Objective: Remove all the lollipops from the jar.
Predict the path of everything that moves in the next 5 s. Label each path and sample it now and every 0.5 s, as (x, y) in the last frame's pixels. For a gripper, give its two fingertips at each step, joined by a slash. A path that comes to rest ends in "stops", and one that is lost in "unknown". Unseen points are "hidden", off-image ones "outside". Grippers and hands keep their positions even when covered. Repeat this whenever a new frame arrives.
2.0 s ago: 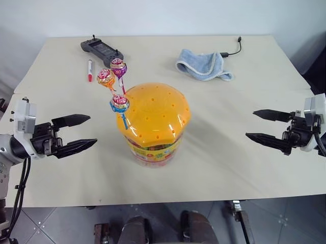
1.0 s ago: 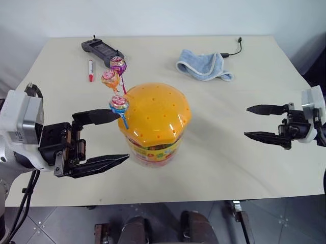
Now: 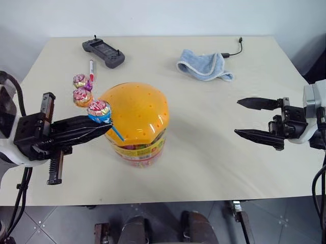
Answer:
blue lollipop: (103, 116) (74, 109) (49, 114) (30, 140) (44, 146) stops
purple lollipop: (85, 86) (82, 87) (82, 88) (82, 87) (81, 88) (80, 88) (82, 90) (87, 93) (82, 94) (81, 94) (64, 55)
orange lollipop: (86, 102) (86, 104) (86, 105) (86, 105) (85, 106) (85, 106) (86, 108) (91, 110) (88, 111) (87, 112) (83, 104)
left gripper: (111, 122)/(112, 126) (81, 113)/(83, 116) (53, 117)/(54, 120) (32, 140)/(34, 142) (32, 138)/(49, 143) (46, 89)/(70, 100) (74, 83)/(89, 106) (86, 87)/(96, 116) (76, 98)/(88, 124) (94, 94)/(102, 115) (82, 64)/(84, 68)
right gripper: (237, 102)/(234, 131) (233, 100)/(231, 128) (227, 101)/(227, 129) (224, 102)/(227, 131) (226, 98)/(227, 128) (229, 91)/(229, 120) (234, 91)/(232, 120) (240, 91)/(236, 120) (241, 89)/(236, 118) (235, 90)/(234, 122) (236, 90)/(234, 122)

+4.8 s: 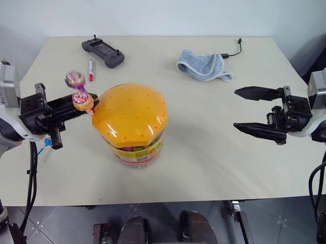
purple lollipop: (78, 85) (42, 9) hidden (74, 114) (73, 115) hidden hidden hidden (75, 112) stops
orange lollipop: (85, 106) (79, 101) (77, 102) (77, 103) (74, 104) (73, 104) (77, 102) (80, 101) (77, 74) (40, 47) hidden
left gripper: (97, 96)/(99, 100) (60, 17)/(63, 21) (73, 82)/(75, 84) (75, 111)/(77, 113) (55, 94)/(69, 102) (54, 86)/(72, 96) (74, 92)/(84, 101) (93, 98)/(96, 106) (94, 74)/(95, 78) (53, 47)/(55, 52) outside
right gripper: (234, 92)/(233, 124) (237, 86)/(236, 119) (233, 88)/(234, 122) (231, 89)/(231, 122) (231, 88)/(230, 120) (231, 87)/(230, 119) (231, 86)/(230, 119) (231, 86)/(231, 119) (231, 88)/(236, 126) (229, 92)/(239, 133) (224, 93)/(235, 132)

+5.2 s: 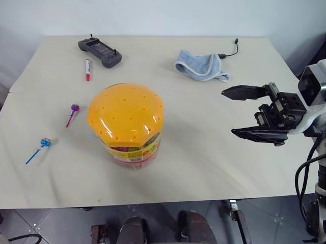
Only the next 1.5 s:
right gripper: (221, 93)/(231, 131) (219, 96)/(227, 131) (218, 99)/(223, 132) (218, 107)/(222, 137)

